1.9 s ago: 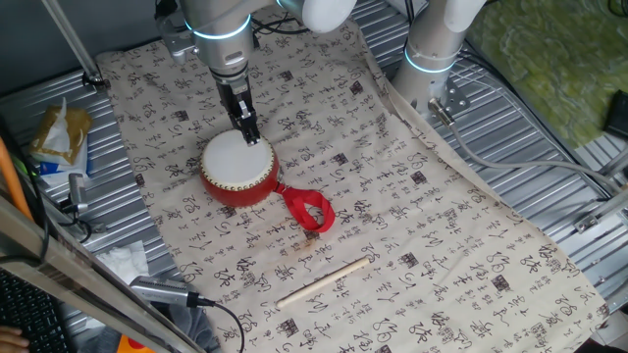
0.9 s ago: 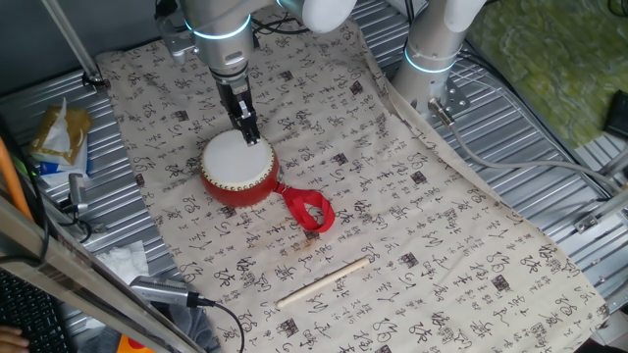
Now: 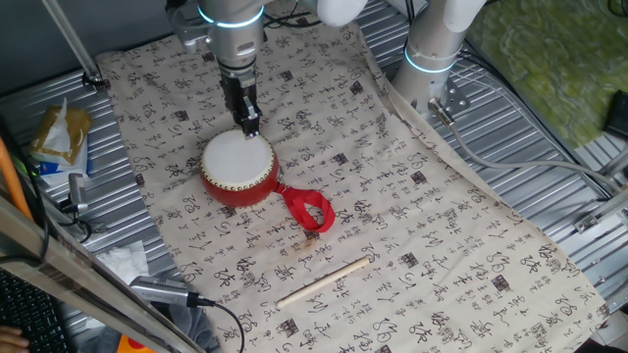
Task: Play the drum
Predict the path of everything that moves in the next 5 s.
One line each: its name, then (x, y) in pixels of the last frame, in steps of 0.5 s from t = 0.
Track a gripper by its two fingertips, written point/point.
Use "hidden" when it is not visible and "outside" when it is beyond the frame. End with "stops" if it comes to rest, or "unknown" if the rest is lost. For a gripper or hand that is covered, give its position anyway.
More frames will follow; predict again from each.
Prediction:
gripper: (249, 139)/(237, 120) (243, 134)/(241, 130) (242, 132)/(242, 132) (242, 132)/(242, 132) (243, 133)/(242, 131) (246, 145)/(239, 133) (241, 165)/(228, 140) (233, 181)/(220, 154) (221, 193)/(213, 172) (215, 202)/(209, 183) (214, 193)/(214, 191)

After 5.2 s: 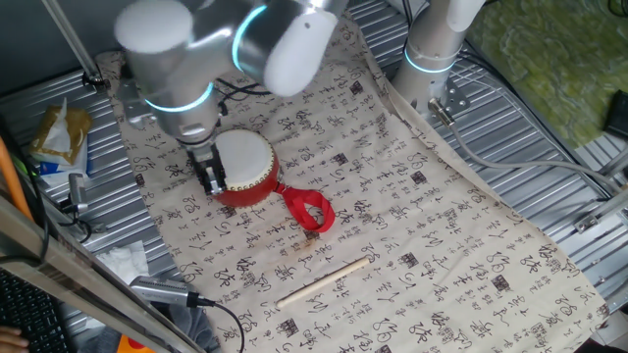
gripper: (217, 192)/(217, 192) (223, 191)/(223, 191) (223, 191)/(223, 191) (227, 186)/(227, 186) (227, 186)/(227, 186) (227, 186)/(227, 186) (227, 185)/(227, 185) (240, 200)/(240, 200) (269, 232)/(269, 232) (294, 260)/(294, 260) (295, 258)/(295, 258)

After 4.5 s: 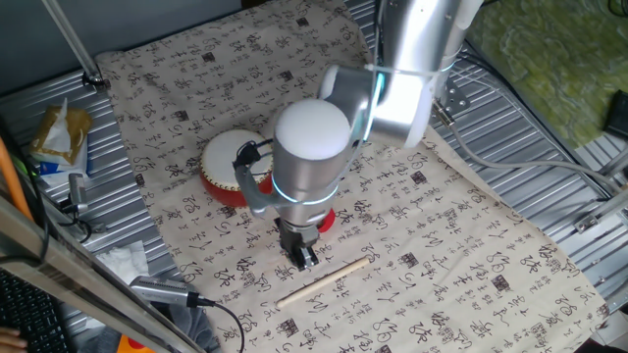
gripper: (294, 260)/(294, 260) (295, 258)/(295, 258) (294, 259)/(294, 259) (294, 258)/(294, 258) (294, 259)/(294, 259) (299, 261)/(299, 261) (317, 272)/(317, 272) (330, 277)/(329, 276) (336, 280)/(329, 271) (342, 287)/(326, 267) (339, 285)/(328, 271)

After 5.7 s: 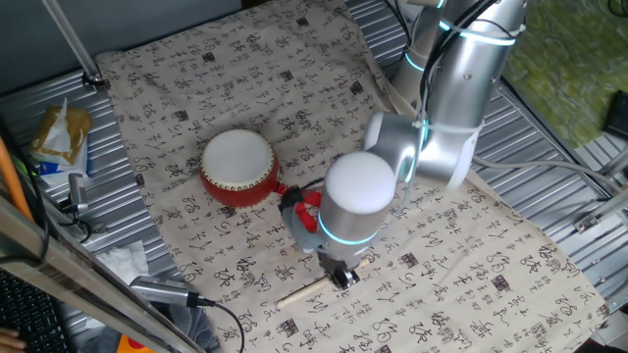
wooden drumstick: (323, 283) (323, 283) (324, 283) (323, 283) (323, 283) (323, 283) (323, 283) (323, 283) (319, 274) (313, 263) (310, 256)
gripper: (335, 281)/(331, 273) (334, 274)/(329, 267) (336, 278)/(332, 271) (341, 280)/(337, 273) (340, 278)/(337, 274) (341, 280)/(337, 274) (342, 282)/(337, 275) (339, 278)/(336, 274) (341, 262)/(337, 258) (330, 246)/(326, 242) (325, 247)/(321, 243)

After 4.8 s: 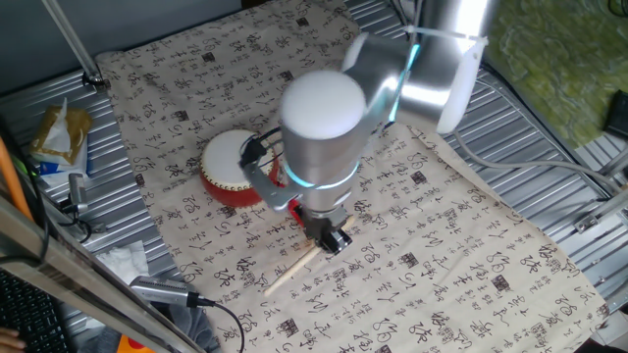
wooden drumstick: (310, 256) (310, 256) (309, 255) (309, 255) (306, 238) (303, 221) (302, 202) (306, 172) (299, 170) stops
gripper: (325, 247)/(321, 243) (327, 246)/(323, 241) (327, 246)/(323, 242) (327, 247)/(323, 242) (326, 247)/(323, 242) (320, 225)/(316, 220) (316, 192)/(312, 188) (318, 163)/(314, 160) (312, 160)/(307, 157) stops

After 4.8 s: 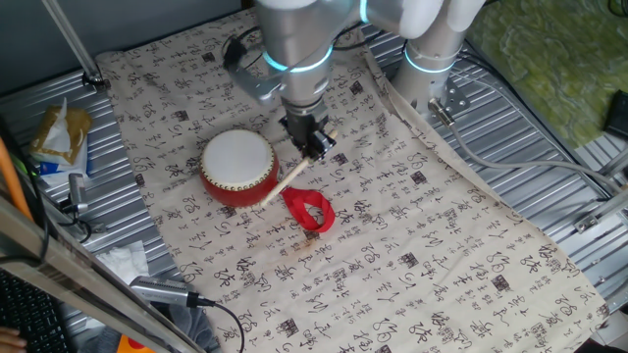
wooden drumstick: (299, 168) (297, 168) (299, 161) (297, 146) (288, 136) (279, 126) (265, 124) (256, 126) (253, 129) (256, 129) (258, 128)
gripper: (312, 160)/(308, 157) (311, 161)/(308, 157) (312, 158)/(309, 154) (311, 136)/(307, 132) (306, 120)/(303, 116) (290, 117)/(286, 114) (276, 116)/(272, 113) (264, 118)/(260, 116) (264, 123)/(260, 120) (267, 122)/(264, 120) (270, 119)/(266, 117)

